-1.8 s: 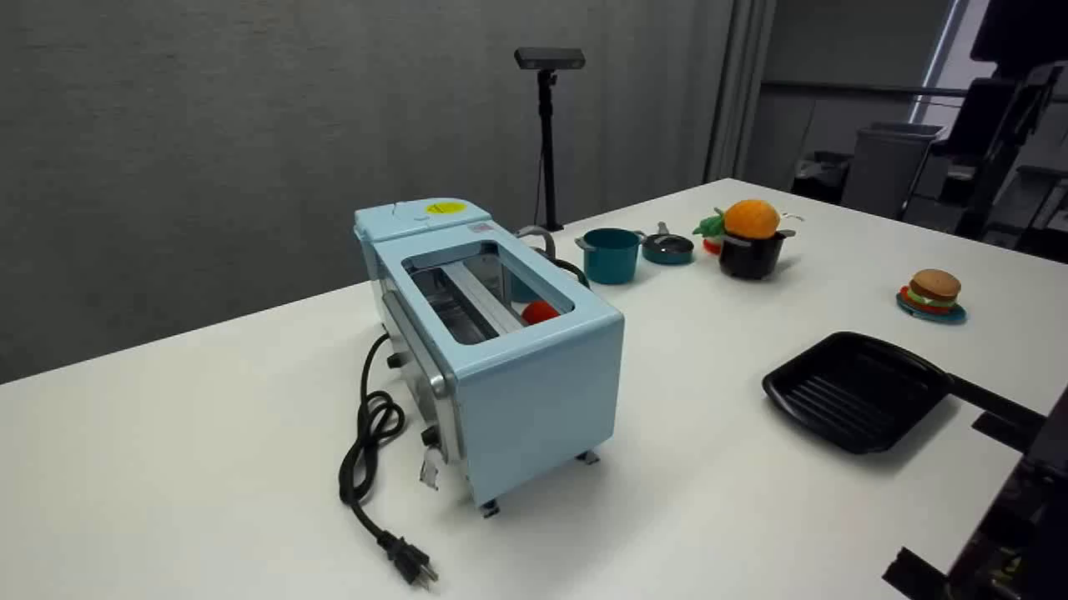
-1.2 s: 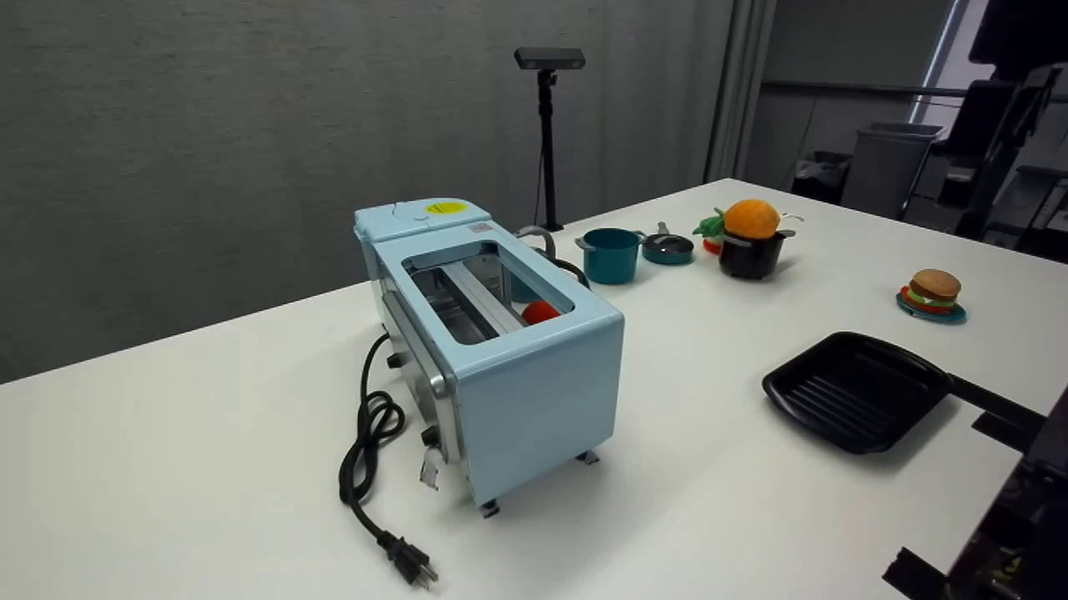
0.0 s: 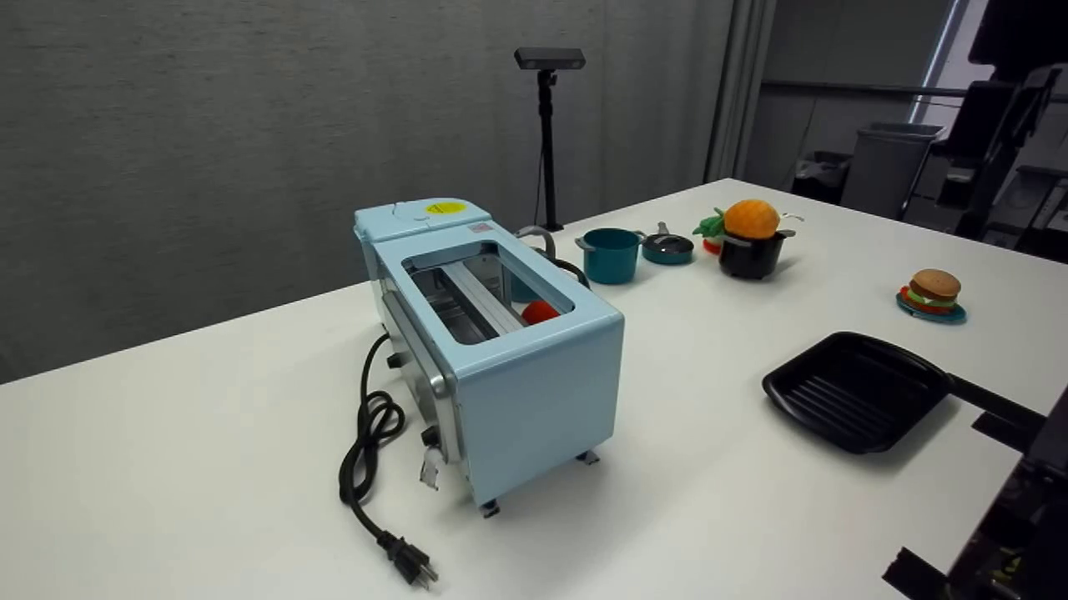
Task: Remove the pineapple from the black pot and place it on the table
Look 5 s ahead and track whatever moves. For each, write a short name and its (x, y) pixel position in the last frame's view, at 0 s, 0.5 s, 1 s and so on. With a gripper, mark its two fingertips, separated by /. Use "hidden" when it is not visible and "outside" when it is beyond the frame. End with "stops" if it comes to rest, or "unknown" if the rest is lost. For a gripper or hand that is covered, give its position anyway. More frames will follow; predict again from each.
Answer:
gripper: (985, 184)/(953, 205) (985, 184)/(953, 205) (985, 184)/(953, 205) (985, 186)/(952, 206) (980, 173)/(940, 189) (937, 154)/(886, 164) (915, 148)/(861, 155) (915, 147)/(860, 155) (900, 155)/(845, 162) (860, 163)/(805, 168) (821, 169)/(773, 176)

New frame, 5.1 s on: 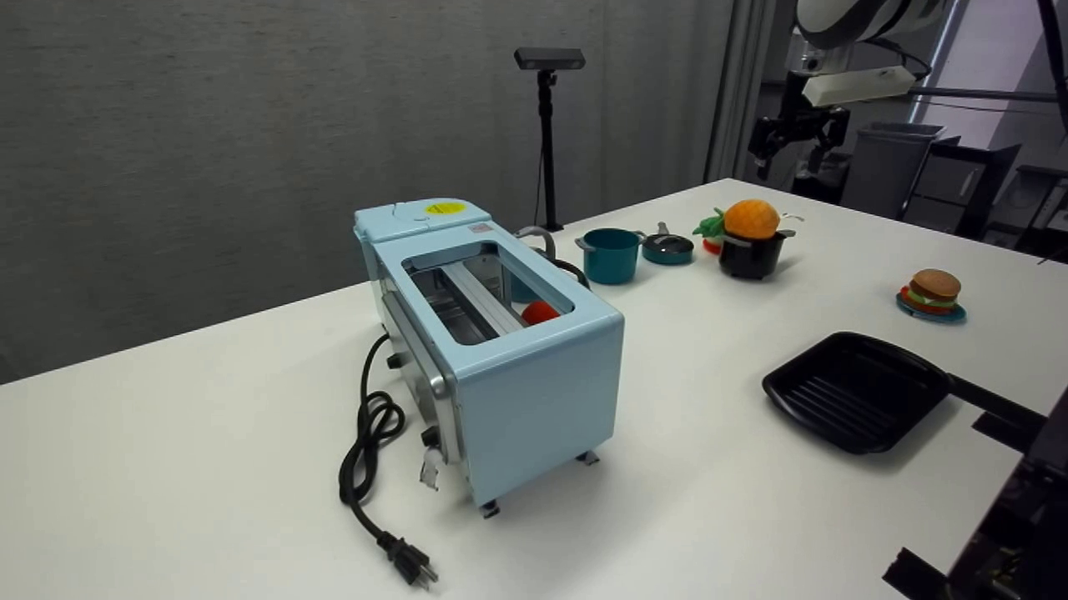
orange plush pineapple with green leaves: (744, 222) (744, 222) (744, 222) (744, 222) (744, 222) (726, 203) (706, 182) (682, 165) (676, 178) (685, 206) (674, 230)
gripper: (812, 171)/(765, 178) (787, 185)/(743, 193) (783, 197)/(741, 208) (789, 195)/(748, 208) (785, 199)/(744, 213) (770, 204)/(746, 212) (742, 184)/(737, 185) (702, 151)/(699, 152) (697, 161)/(695, 162) (708, 186)/(707, 187) (693, 212)/(692, 213)

